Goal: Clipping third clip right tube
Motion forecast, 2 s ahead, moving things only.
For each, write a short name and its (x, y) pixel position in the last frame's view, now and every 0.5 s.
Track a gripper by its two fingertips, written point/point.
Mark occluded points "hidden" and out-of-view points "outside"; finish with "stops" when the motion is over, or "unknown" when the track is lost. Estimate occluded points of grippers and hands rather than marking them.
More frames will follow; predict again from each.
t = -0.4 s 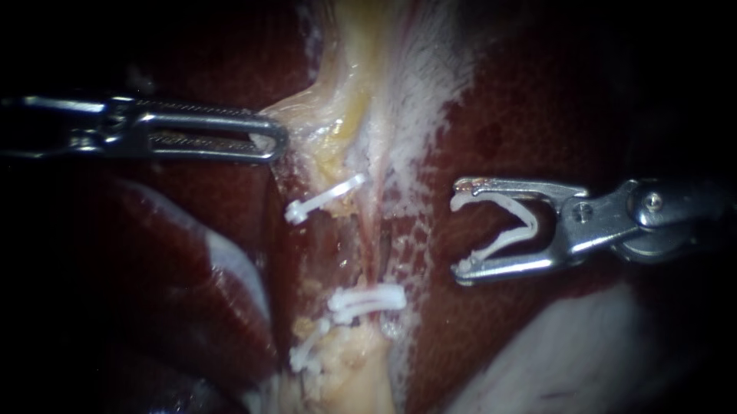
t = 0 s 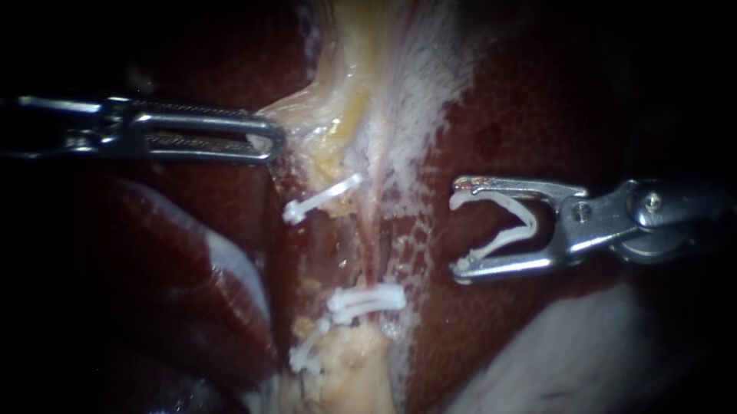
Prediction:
white plastic surgical clip: (499, 225) (458, 261) (398, 267) (355, 273) (344, 278)
gallbladder tissue: (332, 109) (309, 105) (300, 108) stops
left gripper: (280, 131)/(280, 145) (233, 129)/(233, 141) (222, 140)/(222, 152) (215, 146)/(215, 159) (215, 146)/(215, 159)
right gripper: (455, 184)/(454, 275) (416, 228)/(415, 310) (362, 235)/(355, 311) (323, 243)/(313, 316) (313, 248)/(303, 323)

